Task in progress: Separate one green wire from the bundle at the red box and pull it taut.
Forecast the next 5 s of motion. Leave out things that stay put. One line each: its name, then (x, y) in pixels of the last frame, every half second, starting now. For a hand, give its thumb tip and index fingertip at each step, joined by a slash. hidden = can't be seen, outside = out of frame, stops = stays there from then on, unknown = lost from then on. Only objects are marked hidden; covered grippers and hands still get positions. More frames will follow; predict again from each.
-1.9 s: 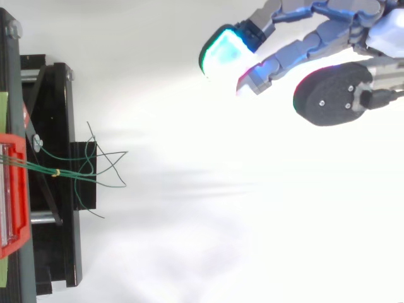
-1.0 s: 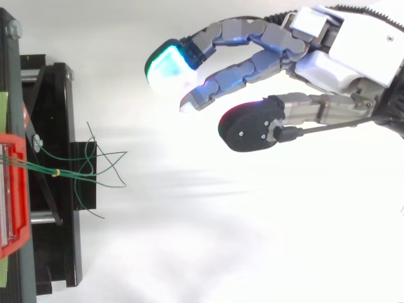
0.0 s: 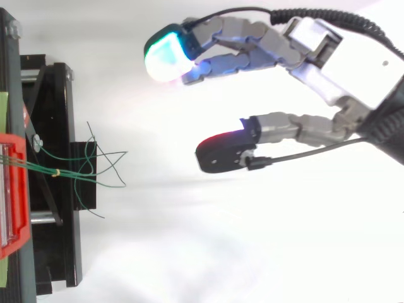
bundle of green wires: (68, 171) (68, 171) (68, 171) (68, 171) (68, 172) (68, 172) (68, 172) (68, 172) (67, 174) (68, 179) (69, 187)
five-fingered robot hand: (197, 153)/(153, 76) (148, 162)/(114, 95) (99, 170)/(75, 114) (87, 164)/(65, 115) (84, 154)/(61, 111) (83, 145)/(58, 107) (85, 136)/(55, 104) (87, 128)/(51, 102) (86, 133)/(45, 108) (92, 146)/(48, 120) (95, 158)/(41, 135)

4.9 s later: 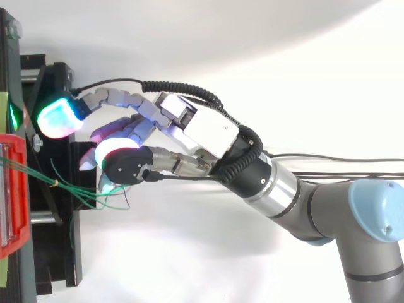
bundle of green wires: (68, 186) (71, 191) (78, 203) (80, 207) (84, 209) (89, 210) (93, 211) (95, 215) (96, 218) (96, 221) (92, 217)
five-fingered robot hand: (96, 157)/(43, 133) (91, 162)/(31, 140) (86, 180)/(29, 160) (74, 205)/(28, 174) (86, 208)/(47, 177) (98, 212)/(65, 180) (110, 215)/(84, 184) (102, 231)/(83, 205) (93, 246)/(83, 226) (85, 264)/(81, 247) (79, 269)/(74, 242)

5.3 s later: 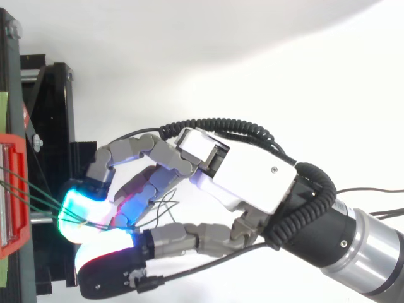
bundle of green wires: (90, 215) (90, 210) (91, 207) (90, 208) (90, 208) (90, 206) (91, 204) (92, 192) (92, 191) (92, 200) (92, 210)
five-fingered robot hand: (76, 271)/(69, 240) (69, 246)/(68, 234) (70, 249)/(69, 234) (73, 261)/(71, 236) (72, 259)/(74, 238) (71, 249)/(76, 236) (72, 236)/(76, 231) (73, 217)/(77, 216) (77, 217)/(80, 210) (83, 229)/(84, 214) (90, 246)/(89, 226)

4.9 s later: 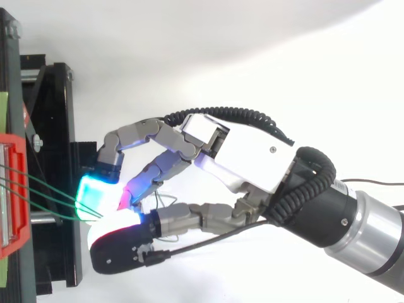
five-fingered robot hand: (89, 246)/(88, 224) (92, 245)/(92, 232) (91, 226)/(92, 234) (93, 237)/(94, 235) (92, 246)/(95, 235) (92, 247)/(95, 235) (92, 246)/(94, 235) (92, 246)/(93, 234) (93, 245)/(93, 235) (92, 230)/(93, 236) (91, 238)/(95, 236)

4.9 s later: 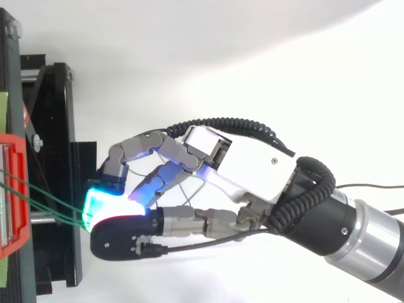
bundle of green wires: (98, 208) (95, 210) (97, 211) (95, 209) (97, 207) (99, 205) (96, 207) (97, 202) (97, 203) (97, 200) (93, 194)
five-fingered robot hand: (91, 236)/(95, 236) (92, 247)/(94, 235) (94, 256)/(95, 236) (92, 226)/(96, 225) (95, 229)/(98, 218) (98, 231)/(100, 212) (96, 229)/(99, 218) (97, 236)/(97, 219) (97, 238)/(98, 220) (102, 235)/(101, 212) (104, 230)/(104, 206)

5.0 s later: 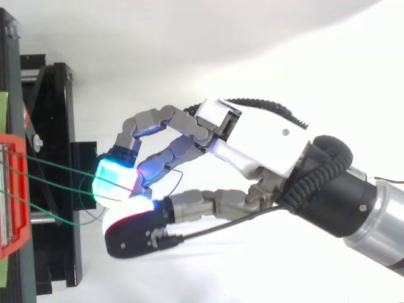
bundle of green wires: (93, 194) (95, 184) (95, 178) (96, 177) (97, 179) (97, 179) (98, 178) (94, 179) (92, 182) (93, 185) (95, 188)
five-fingered robot hand: (104, 230)/(104, 206) (108, 188)/(114, 185) (109, 175)/(110, 171) (108, 155)/(110, 162) (106, 170)/(107, 167) (107, 193)/(106, 172) (115, 205)/(111, 174) (119, 213)/(112, 171) (110, 188)/(113, 167) (106, 175)/(114, 167) (108, 185)/(114, 169)

